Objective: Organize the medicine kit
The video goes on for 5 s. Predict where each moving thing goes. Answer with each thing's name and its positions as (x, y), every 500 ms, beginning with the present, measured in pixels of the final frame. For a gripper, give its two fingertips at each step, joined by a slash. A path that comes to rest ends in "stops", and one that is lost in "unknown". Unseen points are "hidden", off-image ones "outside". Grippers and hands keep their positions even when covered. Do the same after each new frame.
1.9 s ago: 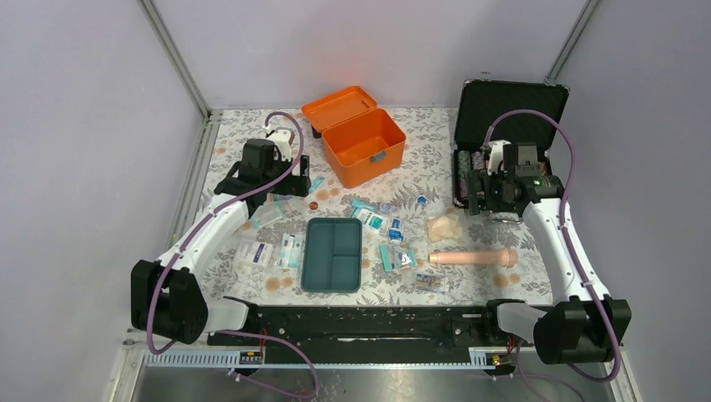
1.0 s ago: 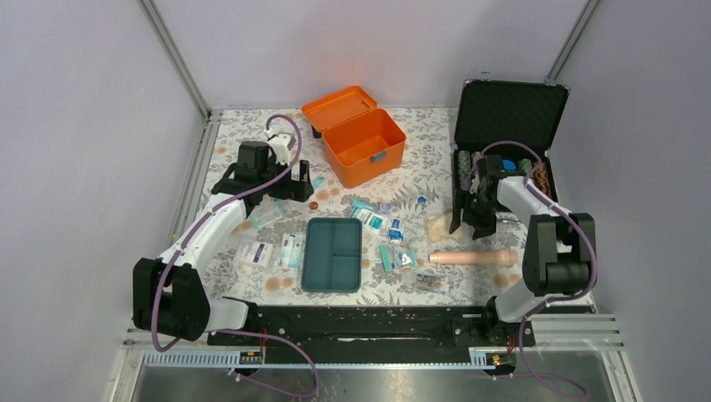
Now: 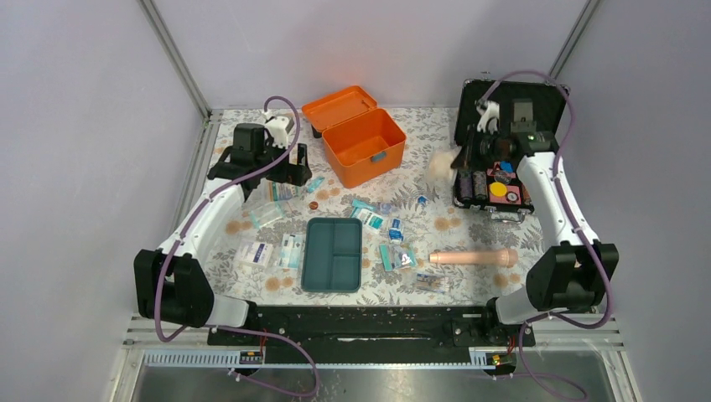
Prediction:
bag of beige gloves: (441, 168) (387, 123) (379, 119) (380, 126) (371, 131) (373, 144) stops
robot's left gripper: (283, 167)/(311, 173) (286, 151)/(312, 158) (280, 149)/(307, 157) (278, 156)/(305, 164) (273, 162)/(301, 171) (270, 164)/(299, 173) (271, 163)/(299, 172) (262, 170)/(292, 172) (249, 194)/(269, 189) (264, 194)/(272, 190) (270, 177)/(271, 177)
robot's right gripper: (451, 166)/(451, 166) (399, 108)/(399, 108) (383, 122)/(383, 122) (389, 127)/(389, 127) (378, 127)/(378, 127) (381, 138)/(382, 139) (381, 134)/(385, 139) (388, 113)/(399, 120) (415, 148)/(429, 151) (420, 158)/(434, 160) (411, 163)/(424, 162)

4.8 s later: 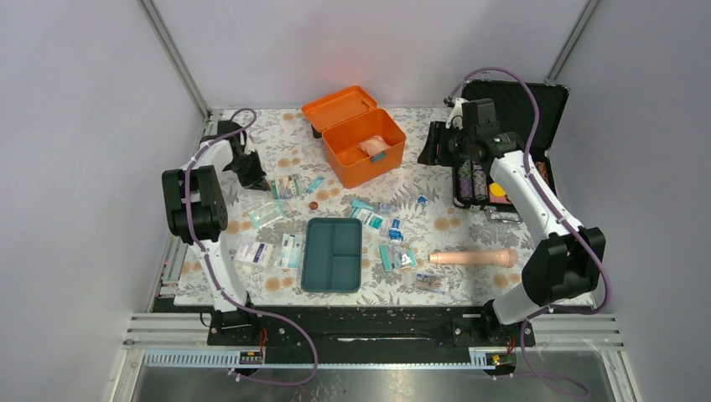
striped packet of swabs: (286, 188) (314, 164) (336, 167) (352, 175) (356, 165) (369, 131) (371, 130) (370, 141) (369, 146) stops
robot's left gripper: (269, 189)/(269, 189) (293, 150)/(294, 150) (339, 167)/(339, 168) (341, 163)/(341, 164) (332, 147)/(340, 161) (301, 139)/(326, 158) (290, 139)/(316, 156) (288, 142)/(314, 159) (285, 144)/(312, 160) (252, 168)/(280, 167) (245, 180)/(273, 178)
robot's right gripper: (418, 160)/(432, 161) (395, 152)/(404, 146) (362, 158)/(364, 145) (355, 165)/(355, 156) (350, 157)/(350, 157) (374, 117)/(374, 117) (376, 133)/(376, 133) (373, 141)/(373, 141) (374, 138)/(382, 135) (364, 130)/(371, 126) (346, 152)/(351, 151)

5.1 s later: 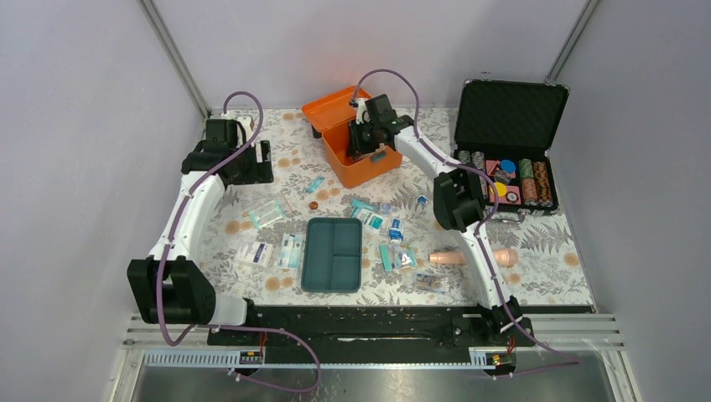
clear bag with green-edged pad: (267, 213) (267, 213) (267, 213) (267, 213) (267, 213) (267, 213) (272, 207) (293, 166) (313, 125) (331, 121) (359, 116)
robot's left gripper: (243, 179)/(271, 177) (239, 172)/(268, 170) (238, 172)/(266, 169) (243, 185)/(270, 179) (249, 197)/(267, 196) (251, 203)/(264, 206) (258, 209)/(259, 209) (279, 156)/(280, 156) (301, 120)/(301, 120) (315, 127)/(315, 127) (300, 145)/(312, 144)
robot's right gripper: (348, 154)/(352, 153) (361, 162)/(366, 163) (371, 143)/(377, 144) (367, 135)/(375, 134) (370, 127)/(378, 123) (387, 159)/(396, 154) (389, 164)/(398, 159) (380, 159)/(392, 154) (348, 123)/(357, 121) (330, 115)/(330, 115) (357, 111)/(357, 111)

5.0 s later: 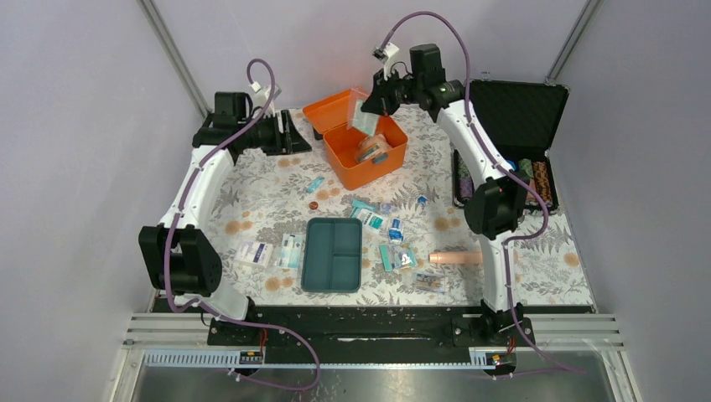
clear bag with green-edged pad: (364, 113) (373, 133) (374, 139) (373, 144) (374, 145) (379, 139) (378, 138) (378, 141) stops
robot's left gripper: (299, 148)/(311, 147) (294, 157)/(307, 157) (293, 159)/(306, 159) (291, 160)/(305, 160) (290, 162)/(304, 163) (287, 168)/(302, 168) (285, 170)/(300, 170) (279, 176)/(295, 177) (273, 178)/(289, 179) (268, 189)/(287, 190) (240, 223)/(262, 222)
robot's right gripper: (361, 109)/(361, 109) (372, 134)/(372, 134) (375, 137)/(375, 137) (375, 143)/(379, 133) (372, 140)/(377, 122) (368, 118)/(377, 101) (377, 128)/(391, 125) (374, 126)/(393, 124) (368, 130)/(387, 127) (362, 123)/(381, 120) (382, 154)/(404, 145)

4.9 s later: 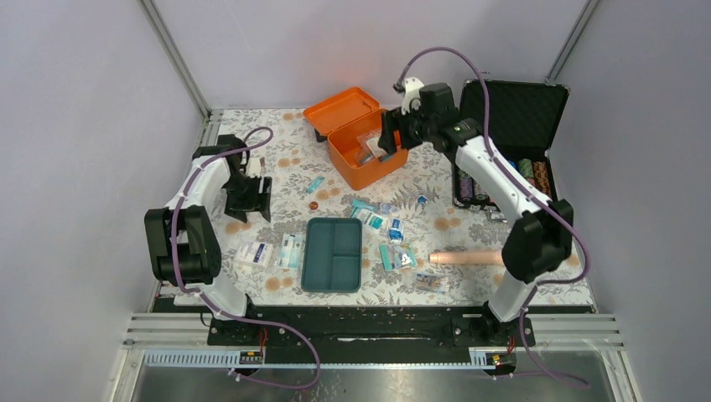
white packet with purple label: (254, 253) (254, 253) (261, 252) (263, 254) (264, 254) (267, 254) (270, 253) (270, 253) (270, 250) (268, 240) (276, 186)
robot's left gripper: (246, 221)/(268, 220) (225, 250)/(246, 243) (244, 252)/(246, 251) (236, 242)/(247, 238) (232, 254)/(253, 245) (251, 253)/(252, 252) (231, 235)/(249, 227) (247, 258)/(261, 247) (256, 249)/(263, 244) (255, 233)/(256, 233) (265, 179)/(265, 178)
robot's right gripper: (379, 144)/(400, 135) (389, 173)/(409, 162) stops

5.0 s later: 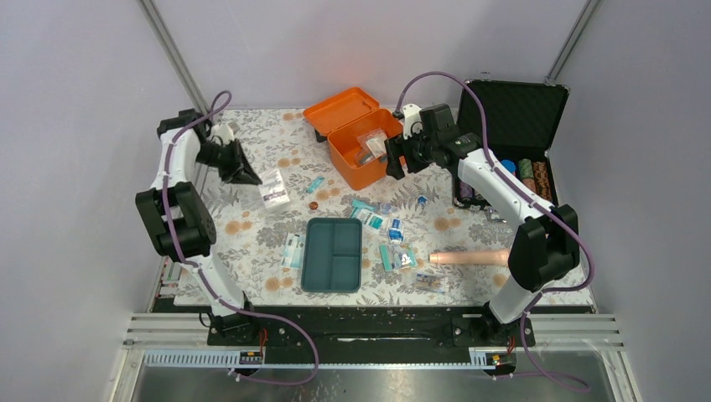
white packet with purple label: (273, 190) (322, 135) (344, 142) (353, 154) (348, 161) stops
robot's left gripper: (262, 182)/(262, 182) (317, 113)/(318, 113) (344, 132)/(345, 132) (345, 149)/(348, 148) (333, 141)/(350, 132) (271, 153)/(294, 148) (270, 219)/(288, 218) (265, 204)/(286, 206) (265, 199)/(287, 196) (258, 189)/(282, 185) (256, 186)/(281, 182)
robot's right gripper: (387, 172)/(407, 161) (394, 173)/(414, 161) (407, 176)/(429, 164) (409, 178)/(431, 166) (409, 178)/(431, 166) (407, 177)/(429, 165) (403, 206)/(413, 189) (434, 260)/(432, 241) (412, 259)/(410, 240) (419, 269)/(415, 251) (425, 288)/(420, 273)

